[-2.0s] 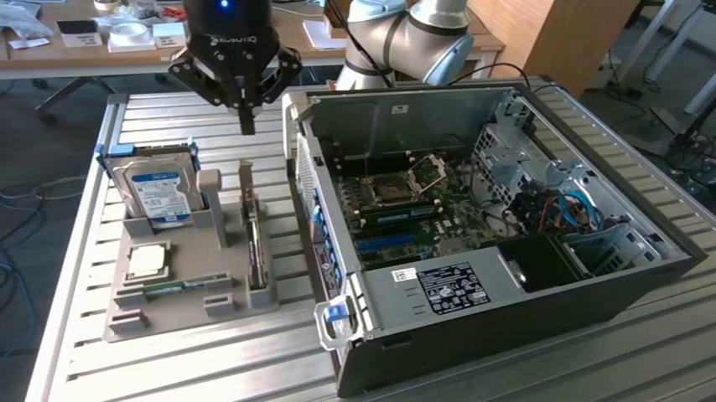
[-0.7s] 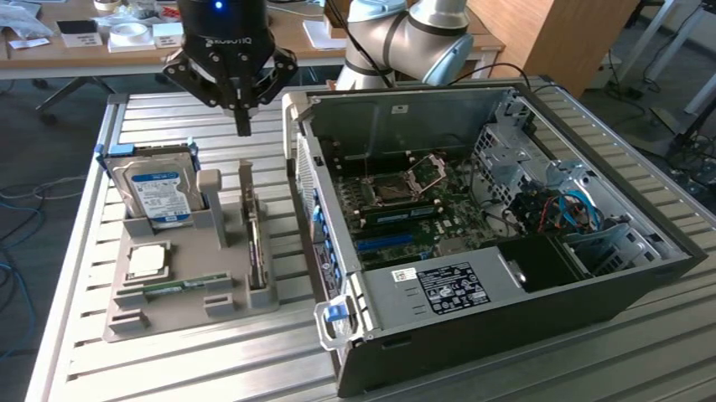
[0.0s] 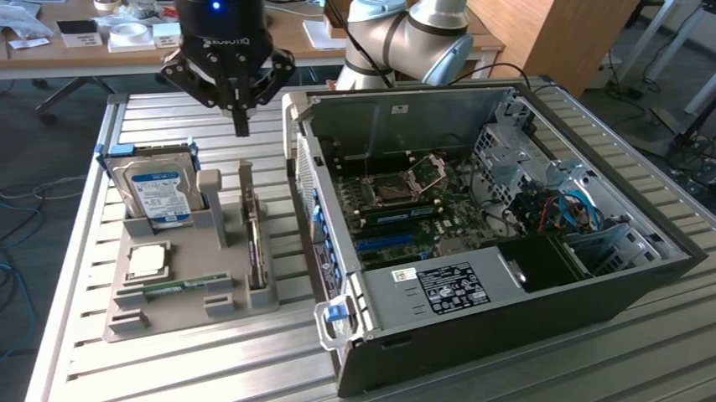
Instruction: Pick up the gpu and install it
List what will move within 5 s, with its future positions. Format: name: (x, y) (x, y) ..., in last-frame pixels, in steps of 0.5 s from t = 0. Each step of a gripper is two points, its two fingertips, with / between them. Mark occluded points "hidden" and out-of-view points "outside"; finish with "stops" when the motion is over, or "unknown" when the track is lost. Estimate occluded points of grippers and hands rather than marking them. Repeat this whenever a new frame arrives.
gripper: (243, 135)/(243, 135) (241, 135)/(241, 135) (241, 135)/(241, 135) (241, 135)/(241, 135) (241, 140)/(240, 140) (241, 147)/(240, 147) (238, 160)/(238, 160) (274, 150)/(192, 155) stops

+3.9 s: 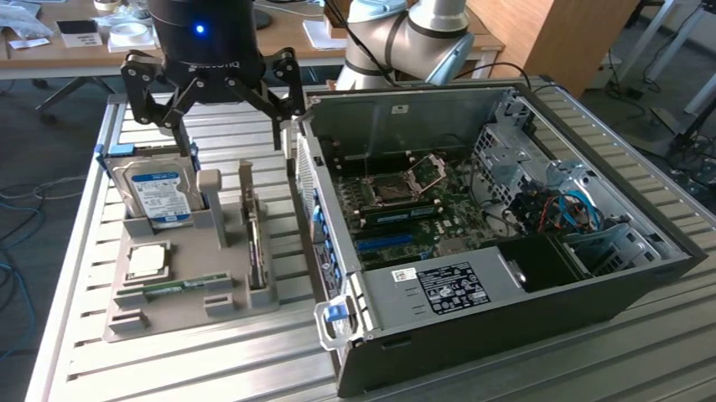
gripper: (274, 150)/(192, 155) (274, 150)/(192, 155) (274, 150)/(192, 155) (269, 153)/(199, 158) (263, 156)/(206, 160) (262, 156)/(207, 160) (262, 156)/(207, 160) (262, 156)/(207, 160) (258, 157)/(211, 161) stops

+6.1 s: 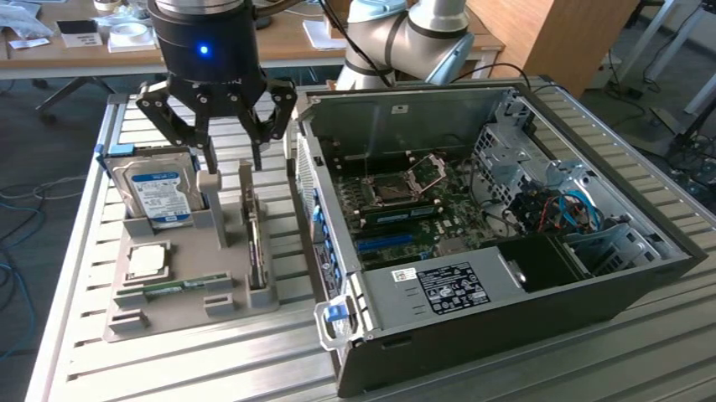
gripper: (257, 168)/(217, 172) (257, 170)/(217, 174) (258, 176)/(218, 179) (259, 182)/(220, 185) (259, 186)/(221, 190) (260, 194)/(223, 197) (261, 199)/(224, 202) (261, 204)/(225, 207) (262, 208)/(226, 212) (263, 212)/(227, 216) (264, 216)/(230, 220)

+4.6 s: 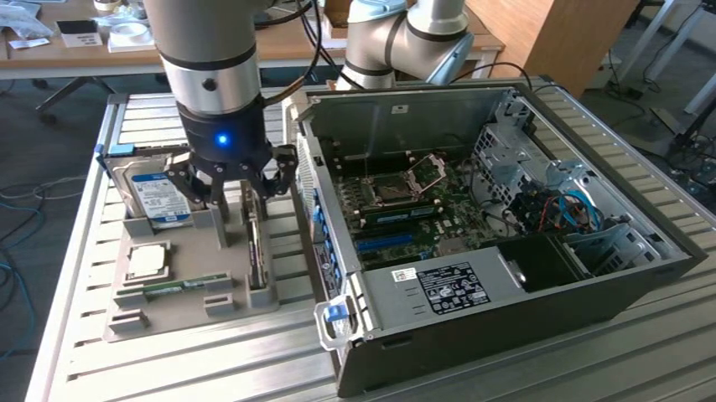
gripper: (263, 214)/(228, 218) (264, 217)/(230, 221) (265, 221)/(231, 224) (266, 225)/(232, 229) (267, 229)/(233, 233) (267, 232)/(234, 236) (267, 234)/(234, 238) (268, 237)/(235, 241) stops

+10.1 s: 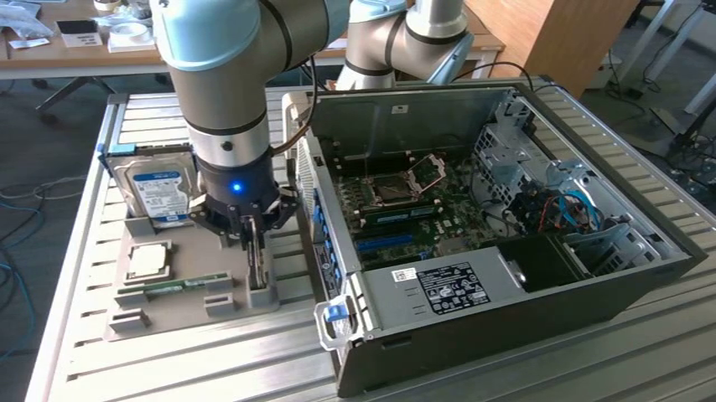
graphics card: (254, 239) (254, 239) (253, 238) (253, 234) (252, 230) (251, 225) (249, 219) (249, 214) (247, 206) (245, 197) (243, 188)
gripper: (261, 244)/(249, 245) (261, 244)/(248, 245) (261, 243)/(248, 244) (260, 239)/(248, 240) (259, 234)/(247, 235) (258, 227)/(245, 228) (258, 220)/(244, 222) (257, 214)/(243, 216) (256, 205)/(241, 206) (254, 196)/(240, 198) (253, 186)/(238, 187)

